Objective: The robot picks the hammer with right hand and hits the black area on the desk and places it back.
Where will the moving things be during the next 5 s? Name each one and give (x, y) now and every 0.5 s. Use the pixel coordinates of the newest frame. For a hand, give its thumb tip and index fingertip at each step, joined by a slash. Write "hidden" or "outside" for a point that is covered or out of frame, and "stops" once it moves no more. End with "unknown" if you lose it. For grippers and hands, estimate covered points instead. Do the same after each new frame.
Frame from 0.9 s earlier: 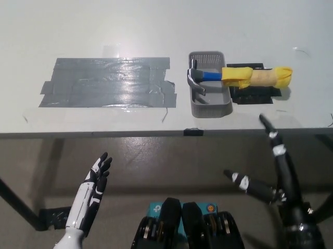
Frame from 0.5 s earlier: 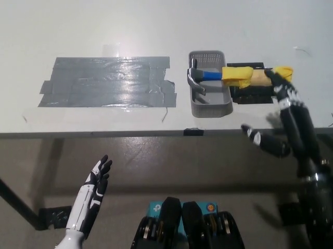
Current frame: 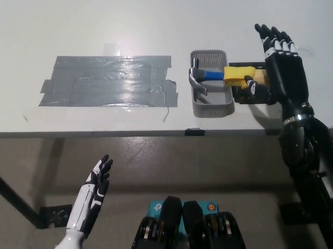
claw hammer with yellow-wrapped handle: (241, 77) (241, 77) (241, 77) (241, 77) (241, 80) (242, 80) (257, 62) (278, 58) (304, 66) (298, 69) (284, 76)
left robot hand: (107, 181)/(107, 155) (107, 179)/(108, 153) (107, 178)/(108, 152) (109, 178)/(110, 151) (109, 178)/(110, 150) (110, 177)/(111, 150) (110, 177)/(111, 150) (110, 177)/(111, 150) (110, 176)/(111, 149) (110, 173)/(112, 145) (111, 171)/(114, 143)
right robot hand: (246, 77)/(257, 25) (238, 99)/(251, 41) (242, 100)/(248, 48) (239, 98)/(243, 48) (246, 98)/(248, 64) (250, 96)/(253, 70) (254, 80)/(263, 51) (271, 76)/(283, 52) (301, 84)/(311, 63) (298, 87)/(305, 63) (288, 95)/(289, 70)

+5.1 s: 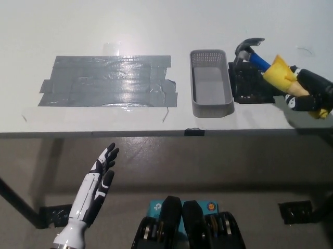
claw hammer with yellow-wrapped handle: (283, 77) (293, 85) (299, 77) (329, 12) (323, 55) (306, 94) (303, 92) (294, 81) stops
right robot hand: (288, 96)/(287, 72) (298, 102)/(297, 78) (300, 103)/(299, 79) outside (327, 80)/(332, 57) (315, 112)/(311, 89) (312, 108)/(307, 83) (296, 96)/(297, 72) (284, 95)/(291, 61) (303, 87)/(292, 56) (332, 57)/(318, 17)

